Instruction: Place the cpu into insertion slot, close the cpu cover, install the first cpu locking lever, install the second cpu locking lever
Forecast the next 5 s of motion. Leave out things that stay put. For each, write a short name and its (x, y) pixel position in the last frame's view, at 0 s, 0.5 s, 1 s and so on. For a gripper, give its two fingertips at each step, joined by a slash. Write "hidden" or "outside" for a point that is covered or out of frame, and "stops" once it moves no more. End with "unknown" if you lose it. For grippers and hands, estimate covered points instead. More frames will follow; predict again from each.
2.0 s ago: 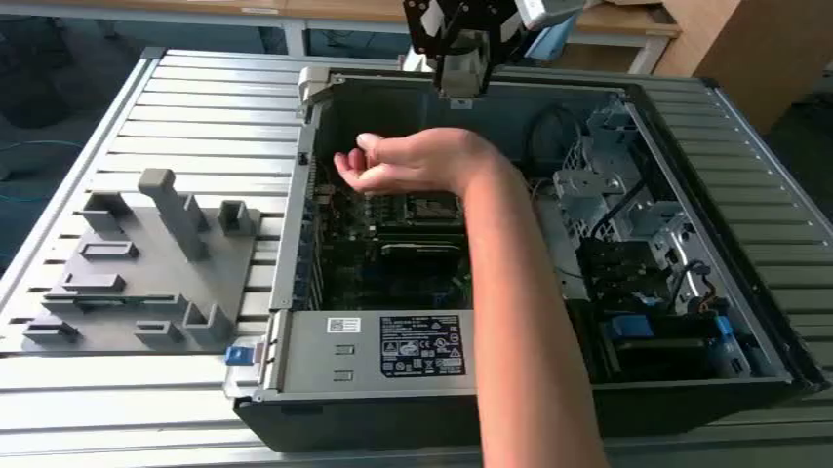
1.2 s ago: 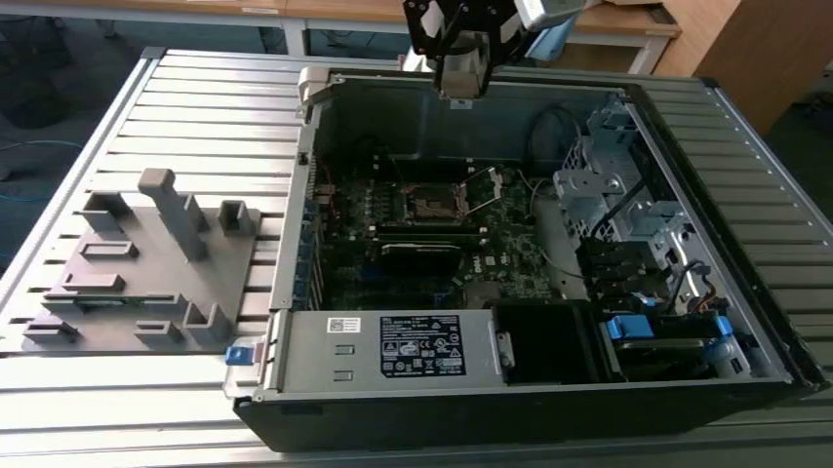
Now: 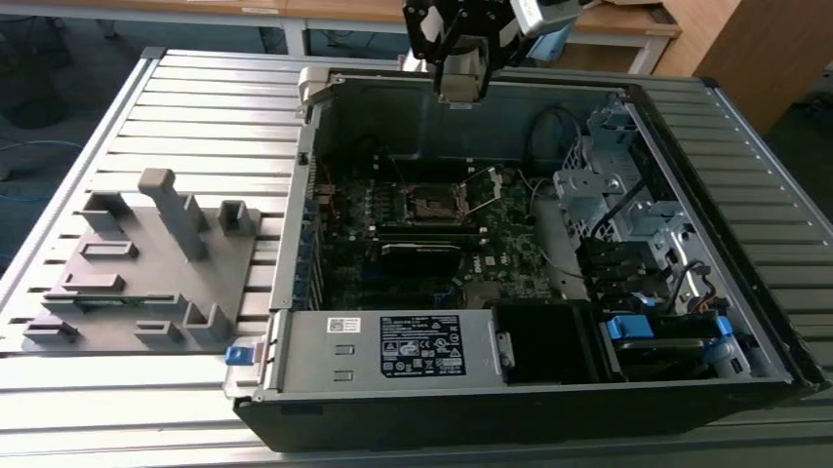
silver CPU chip: (459, 88) (459, 91) (458, 94) (457, 97) (456, 104) (455, 108) (454, 111) (453, 113) (453, 114) stops
gripper: (477, 94)/(438, 92) (476, 97)/(438, 96) (476, 98)/(438, 97) (475, 103)/(437, 102) (474, 109)/(437, 108) (473, 113)/(436, 112) (472, 115)/(435, 114) (471, 117)/(434, 116) stops

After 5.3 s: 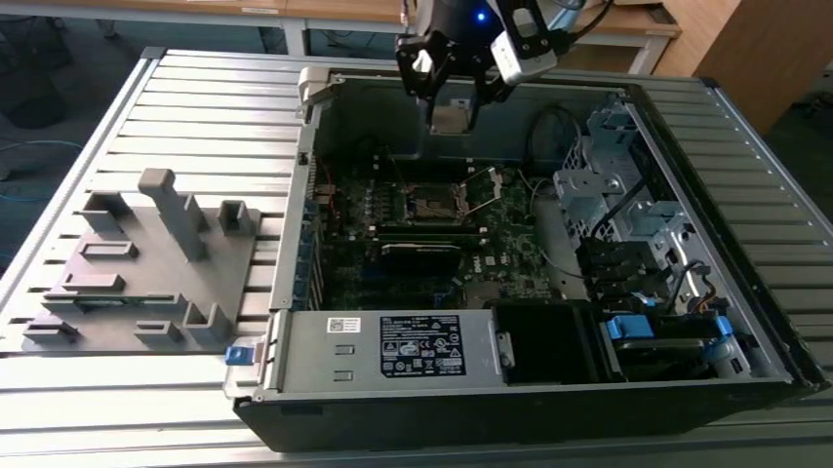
silver CPU chip: (450, 121) (448, 123) (447, 125) (446, 129) (446, 132) (445, 135) (444, 138) (444, 142) (444, 145) stops
gripper: (467, 125)/(431, 124) (466, 128)/(430, 127) (465, 131)/(429, 130) (464, 135)/(428, 134) (464, 137)/(428, 137) (463, 140)/(428, 140) (463, 142)/(428, 142) (462, 147)/(427, 146) stops

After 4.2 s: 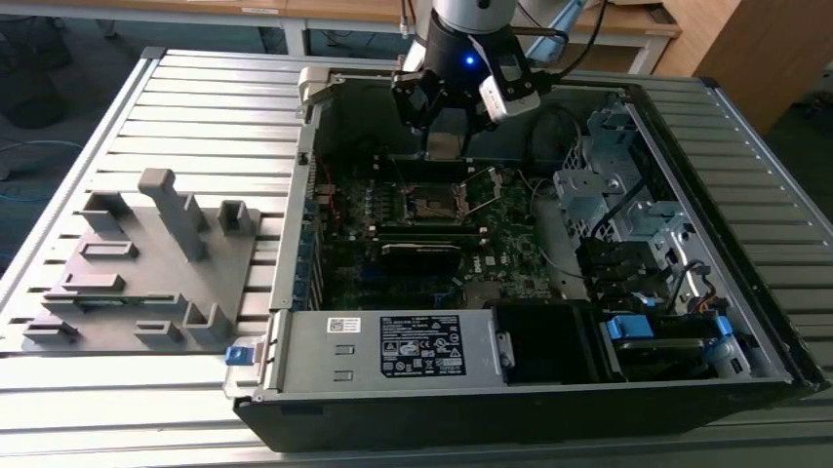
silver CPU chip: (444, 147) (443, 149) (443, 150) (443, 152) (442, 154) (442, 156) (442, 158) (441, 161) (441, 163) stops
gripper: (461, 150)/(427, 149) (461, 151)/(427, 150) (461, 153)/(427, 153) (461, 155)/(427, 155) (460, 156)/(426, 156) (460, 157)/(426, 156) (460, 158)/(426, 157) (460, 161)/(426, 161) (459, 165)/(426, 164) stops

